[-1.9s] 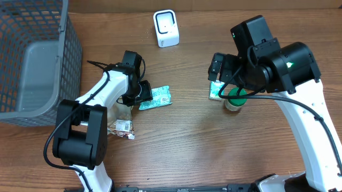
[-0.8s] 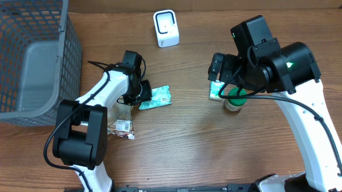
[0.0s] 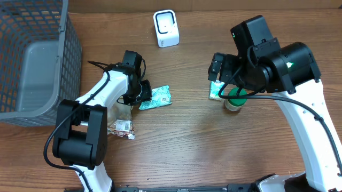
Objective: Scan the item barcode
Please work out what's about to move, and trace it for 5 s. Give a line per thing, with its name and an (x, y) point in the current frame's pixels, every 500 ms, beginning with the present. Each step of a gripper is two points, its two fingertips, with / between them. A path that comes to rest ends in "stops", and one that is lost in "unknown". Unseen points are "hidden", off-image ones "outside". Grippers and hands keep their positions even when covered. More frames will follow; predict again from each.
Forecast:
teal wipes packet: (155, 98) (155, 98) (155, 98) (155, 98) (156, 99) (157, 101) (156, 102) (155, 102) (156, 102) (161, 101) (164, 101)
robot's left gripper: (142, 102)/(150, 99) (142, 102)/(150, 100) (141, 102)/(150, 100) (144, 102)/(148, 101) (146, 102)/(146, 102) (147, 105)/(148, 105) (147, 105)/(148, 104) (143, 105)/(150, 103) (147, 105)/(147, 105) (155, 96)/(156, 95) (156, 105)/(156, 105)

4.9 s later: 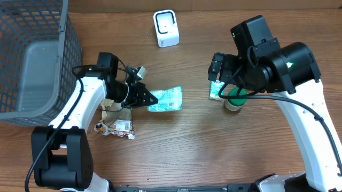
teal wipes packet: (165, 100) (164, 108) (163, 115) (163, 117) (163, 117) (163, 117) (162, 117) (162, 116) (162, 115) stops
robot's left gripper: (156, 103)/(156, 103) (153, 113)/(153, 112) (155, 115)/(155, 115) (154, 118)/(154, 118) (154, 118)/(154, 118) (154, 117)/(154, 117) (154, 117)/(154, 117) (154, 116)/(154, 116) (154, 116)/(154, 116) stops
robot's right gripper: (212, 72)/(244, 80) (212, 72)/(244, 80) (212, 72)/(244, 80) (212, 72)/(244, 80) (212, 72)/(244, 80) (212, 72)/(244, 80) (212, 72)/(244, 80) (212, 72)/(244, 80) (212, 72)/(244, 80) (229, 63)/(259, 74) (292, 61)/(317, 84)

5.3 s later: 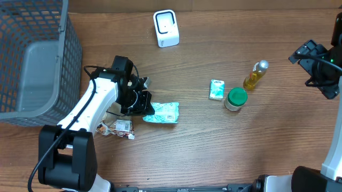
teal wipes packet: (161, 113) (161, 98) (162, 84) (162, 73) hidden hidden hidden (158, 6) (160, 9) (162, 11) (160, 6)
robot's left gripper: (152, 113)/(152, 113) (152, 113)/(153, 113) (152, 113)/(152, 113) (146, 52)/(146, 52) outside outside outside (156, 0)/(157, 0) (156, 5)/(156, 5) (158, 11)/(158, 11) (157, 16)/(157, 16)

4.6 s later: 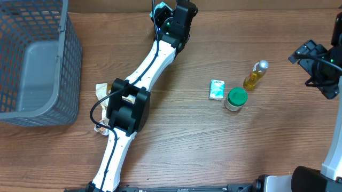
teal wipes packet: (162, 12) (159, 5) (162, 3) (163, 4) (164, 10) (165, 21) (168, 36) hidden hidden (200, 106) (203, 114)
robot's left gripper: (158, 12)/(158, 12) (157, 7)/(157, 7) outside (161, 2)/(161, 3) (163, 11)/(163, 11) (168, 27)/(168, 27) (172, 44)/(172, 44) (188, 54)/(189, 54) (192, 76)/(194, 77) (199, 102)/(202, 102) (194, 109)/(210, 112)

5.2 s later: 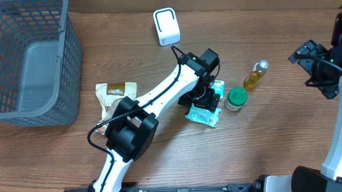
beige and brown snack pouch: (116, 110) (116, 110) (116, 110) (116, 110) (116, 110) (116, 110) (116, 110) (149, 111) (157, 110) stops
robot's left gripper: (191, 107)/(214, 111) (188, 105)/(212, 109) (137, 93)/(165, 96) (109, 89)/(138, 86) (116, 95)/(144, 96) (105, 106)/(131, 102) (110, 118)/(135, 112) (145, 114)/(165, 104) (146, 110)/(162, 104) (147, 110)/(162, 110) (147, 104)/(158, 104)

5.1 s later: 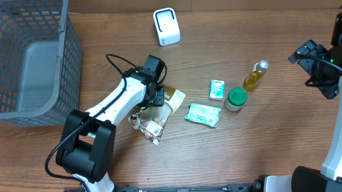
beige and brown snack pouch: (157, 110) (156, 110) (151, 111) (138, 112) (135, 113) (135, 113) (135, 112) (140, 105) (141, 103) stops
robot's left gripper: (148, 102)/(158, 102) (148, 104)/(158, 103) (141, 106)/(148, 105) (127, 111)/(136, 106) (122, 116)/(136, 111) (123, 110)/(126, 109) (122, 137)/(124, 137) (146, 127)/(147, 127) (152, 109)/(154, 108) (134, 107)/(156, 96) (132, 107)/(149, 95)

